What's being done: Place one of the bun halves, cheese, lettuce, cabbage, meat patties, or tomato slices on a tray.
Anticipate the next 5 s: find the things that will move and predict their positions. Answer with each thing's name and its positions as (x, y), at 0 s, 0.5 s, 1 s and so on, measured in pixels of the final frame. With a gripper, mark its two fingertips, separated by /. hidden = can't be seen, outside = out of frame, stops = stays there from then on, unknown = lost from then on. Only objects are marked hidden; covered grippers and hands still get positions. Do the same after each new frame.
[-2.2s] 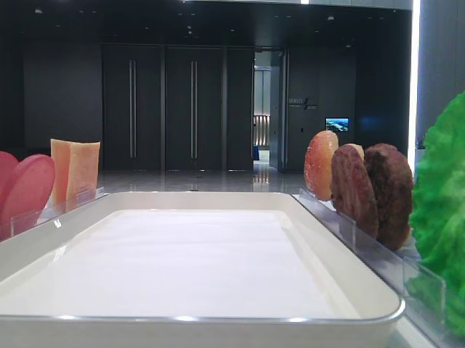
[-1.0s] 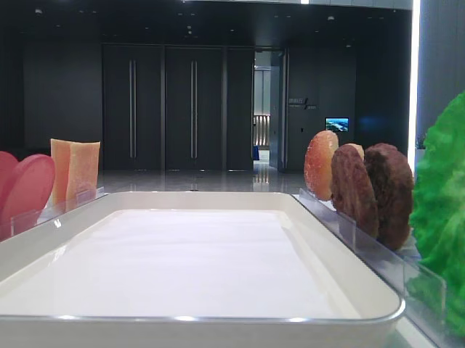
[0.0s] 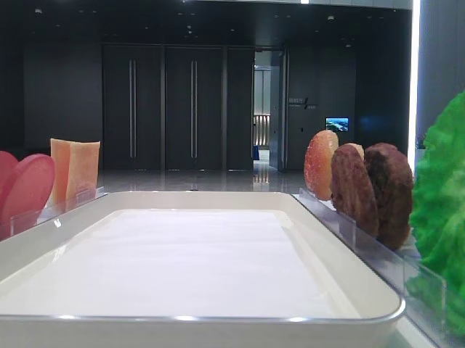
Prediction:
bun half with a pale cut face: hidden hidden hidden hidden hidden hidden hidden hidden hidden (39, 102) (90, 140)
black two-finger gripper: outside outside outside outside outside outside outside outside outside (40, 62)/(3, 75) (90, 100)/(54, 113)

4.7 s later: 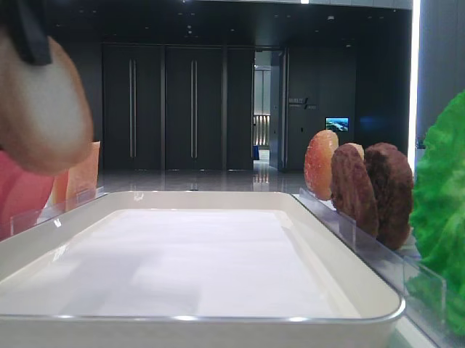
bun half with a pale cut face: (39, 102) (130, 170) (167, 215) (168, 226) (154, 230) (135, 250) (127, 272) stops
black two-finger gripper: (40, 62)/(3, 75) (129, 130)/(94, 143) (166, 175)/(132, 189) (164, 189)/(129, 202) (174, 185)/(100, 223) (151, 197)/(53, 238) (158, 168)/(63, 205) (94, 94)/(3, 127) (68, 37)/(0, 64) outside outside

